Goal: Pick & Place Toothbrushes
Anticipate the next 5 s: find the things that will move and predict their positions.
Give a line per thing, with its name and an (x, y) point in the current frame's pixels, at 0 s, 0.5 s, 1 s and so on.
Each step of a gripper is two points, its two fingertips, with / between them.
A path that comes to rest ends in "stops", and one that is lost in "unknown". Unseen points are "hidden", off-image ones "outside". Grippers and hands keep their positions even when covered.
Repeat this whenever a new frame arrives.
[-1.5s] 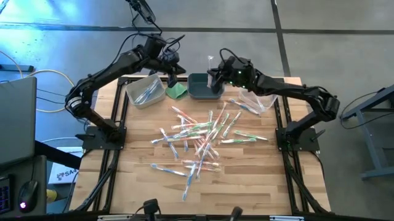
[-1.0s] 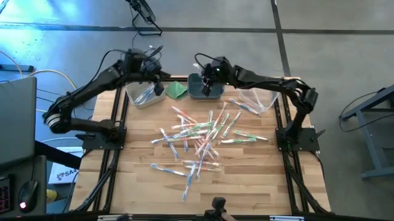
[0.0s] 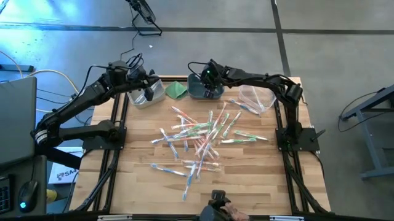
robot's right gripper: (205, 84)/(206, 82) (205, 80)/(207, 75) (205, 75)/(206, 73) (217, 80)/(217, 80) (225, 85)/(225, 85) (238, 93)/(238, 93) (241, 111)/(241, 110) (239, 120)/(239, 120) (239, 128)/(241, 123) (236, 132)/(237, 128) (235, 133)/(237, 129)

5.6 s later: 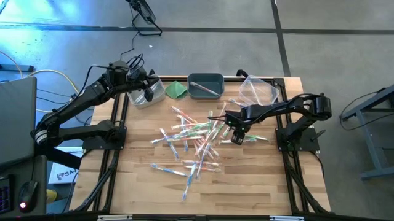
wrapped green toothbrush: (251, 136) (249, 136) (249, 138) (246, 126) (242, 115) (243, 109) (249, 98) (253, 96) (256, 96) stops
robot's right gripper: (237, 135)/(239, 131) (234, 133)/(235, 132) (234, 134)/(234, 134) (234, 119)/(234, 119) (235, 104)/(235, 104) (236, 100)/(236, 100) (239, 88)/(239, 88) (242, 82)/(242, 82) (243, 85)/(243, 85) (245, 86)/(245, 86) (247, 88)/(248, 86)

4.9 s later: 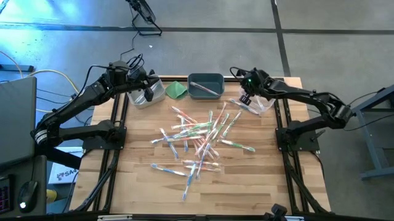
robot's right gripper: (247, 87)/(247, 86) (246, 87)/(248, 85) (242, 87)/(242, 87) (237, 91)/(237, 91) (233, 97)/(233, 97) (231, 106)/(231, 106) (236, 124)/(236, 124) (243, 138)/(243, 138) (246, 150)/(246, 150) (239, 152)/(239, 152) (234, 143)/(235, 142)

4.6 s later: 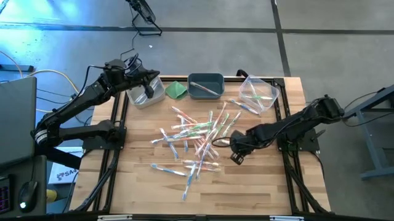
wrapped green toothbrush: (238, 145) (238, 145) (238, 145) (238, 145) (239, 144) (240, 141) (241, 121) (247, 102) (254, 94) (257, 91) (256, 92)
robot's right gripper: (237, 150)/(237, 150) (234, 142)/(235, 140) (234, 145)/(235, 141) (234, 145)/(235, 142) (235, 148)/(235, 148) (236, 139)/(237, 139) (236, 114)/(236, 114) (242, 90)/(243, 89) (252, 80)/(252, 79) (257, 81)/(258, 81) (256, 84)/(256, 84)

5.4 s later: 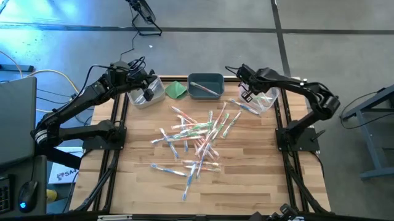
robot's right gripper: (257, 89)/(257, 88) (259, 90)/(260, 89) (259, 90)/(260, 89) (258, 91)/(261, 88) (258, 91)/(261, 88) (258, 91)/(261, 88) (258, 92)/(261, 89) (242, 94)/(245, 90) (209, 90)/(211, 86) (202, 86)/(204, 83) (202, 89)/(203, 87)

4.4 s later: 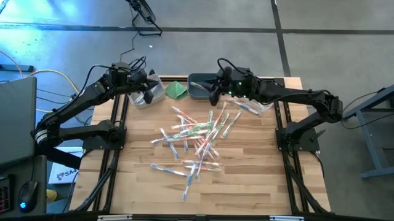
robot's left gripper: (158, 83)/(158, 83) (160, 82)/(160, 82) (162, 81)/(162, 81) (162, 82)/(162, 82) (166, 93)/(166, 93) (169, 99)/(169, 99) (173, 112)/(173, 112) (169, 127)/(169, 127) (167, 124)/(167, 128) (168, 126)/(167, 133) (168, 129)/(168, 135)
robot's right gripper: (202, 85)/(204, 81) (202, 86)/(203, 84) (208, 92)/(208, 92) (222, 93)/(222, 93) (225, 100)/(225, 100) (230, 98)/(230, 98) (232, 105)/(232, 105) (232, 105)/(233, 105) (233, 106)/(233, 106) (234, 107)/(234, 107) (235, 110)/(235, 110)

